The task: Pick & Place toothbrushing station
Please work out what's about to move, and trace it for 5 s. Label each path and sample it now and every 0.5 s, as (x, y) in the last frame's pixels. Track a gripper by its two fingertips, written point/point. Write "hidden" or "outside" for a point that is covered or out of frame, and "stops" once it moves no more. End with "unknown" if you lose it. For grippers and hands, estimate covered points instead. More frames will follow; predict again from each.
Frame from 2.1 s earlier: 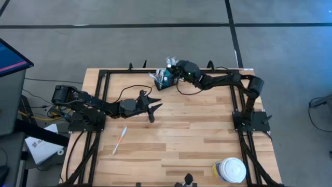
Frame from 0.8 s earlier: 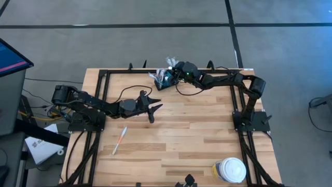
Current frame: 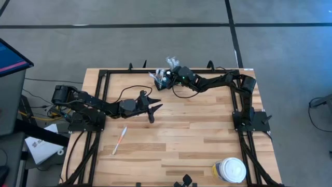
robot's left gripper: (161, 100)/(163, 104) (161, 100)/(163, 104) (161, 100)/(163, 104) (161, 100)/(163, 104) (161, 101)/(162, 104) (161, 105)/(163, 109) (157, 119)/(158, 123) (139, 131)/(140, 133) (122, 145)/(123, 147) (118, 151)/(118, 151) (116, 149)/(116, 149)
robot's right gripper: (167, 75)/(168, 73) (166, 76)/(168, 74) (166, 76)/(168, 74) (165, 76)/(168, 73) (164, 74)/(167, 72) (169, 76)/(171, 74) (175, 90)/(177, 87) (175, 108)/(176, 105) (174, 122)/(175, 119) stops

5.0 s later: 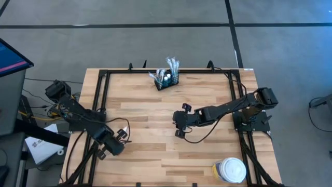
robot's left gripper: (116, 149)/(116, 149) (117, 148)/(117, 148) (117, 148)/(116, 148) (118, 147)/(118, 147) (119, 148)/(119, 148) (122, 147)/(122, 147) (126, 147)/(126, 147) (126, 148)/(126, 148) (128, 149)/(128, 149) (130, 152)/(129, 152) (122, 152)/(122, 152)

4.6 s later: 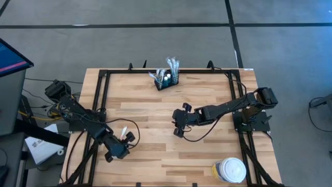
wrapped orange toothbrush: (120, 140) (120, 140) (120, 140) (120, 140) (120, 139) (120, 138) (120, 138) (120, 138) (120, 139) (135, 138) (146, 135)
robot's left gripper: (129, 153)/(129, 153) (121, 152)/(121, 152) (122, 153)/(122, 154) (122, 154)/(122, 154) (117, 149)/(117, 150) (120, 145)/(120, 145) (112, 143)/(113, 143) (111, 142)/(113, 146) (111, 144)/(112, 146) (130, 150)/(130, 150) (142, 143)/(142, 143)
robot's right gripper: (172, 122)/(174, 118) (172, 122)/(174, 118) (172, 122)/(174, 118) (172, 122)/(174, 118) (172, 122)/(174, 118) (172, 122)/(173, 118) (172, 122)/(173, 118) (172, 122)/(173, 118) (172, 122)/(173, 118) (169, 123)/(170, 119) (163, 132)/(162, 127)

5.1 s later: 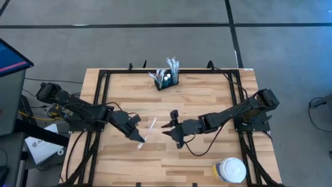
wrapped orange toothbrush: (147, 133) (155, 129) (158, 129) (156, 130) (155, 131) (154, 132) stops
robot's left gripper: (144, 142)/(144, 142) (152, 138)/(152, 138) (156, 138)/(156, 138) (156, 138)/(156, 138) (156, 139)/(156, 139) (156, 139)/(156, 139) (156, 139)/(156, 139) (154, 138)/(154, 138) (153, 142)/(153, 142) (153, 142)/(153, 142) (155, 139)/(155, 139)
robot's right gripper: (163, 132)/(162, 128) (162, 131)/(161, 127) (162, 133)/(161, 129) (156, 133)/(155, 131) (156, 134)/(155, 132) (155, 133)/(155, 133) (157, 132)/(157, 132) (158, 131)/(158, 131) (161, 135)/(161, 134) (158, 138)/(157, 134) (156, 140)/(155, 136)

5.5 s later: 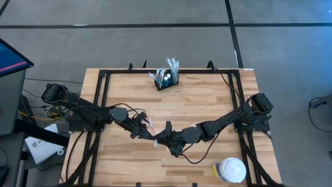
wrapped orange toothbrush: (153, 132) (156, 135) (159, 133) (159, 121) (157, 101) (158, 87) (159, 80) stops
robot's left gripper: (155, 139)/(155, 139) (155, 139)/(155, 139) (153, 137)/(153, 137) (150, 128)/(150, 128) (151, 122)/(151, 122) (151, 119)/(151, 119) stops
robot's right gripper: (154, 141)/(153, 138) (154, 140)/(154, 140) (155, 136)/(155, 136) (157, 119)/(157, 119) (155, 95)/(155, 95) (155, 82)/(155, 82) (159, 72)/(159, 72) (158, 71)/(158, 71) (158, 72)/(158, 72) (158, 74)/(158, 74) (158, 75)/(159, 74)

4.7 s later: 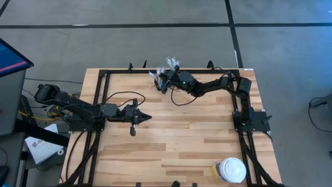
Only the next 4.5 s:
robot's left gripper: (152, 117)/(152, 117) (152, 117)/(152, 117) (152, 117)/(152, 117) (152, 117)/(152, 117) (152, 117)/(152, 117) (152, 116)/(152, 116) (151, 112)/(151, 112) (141, 110)/(141, 110) (138, 111)/(138, 111) (135, 109)/(135, 110)
robot's right gripper: (158, 74)/(158, 74) (158, 76)/(159, 74) (157, 76)/(158, 74) (157, 78)/(159, 75) (156, 75)/(159, 70) (158, 78)/(161, 72) (166, 97)/(167, 94) (181, 107)/(182, 105) (194, 110)/(194, 108) (202, 112)/(202, 110)

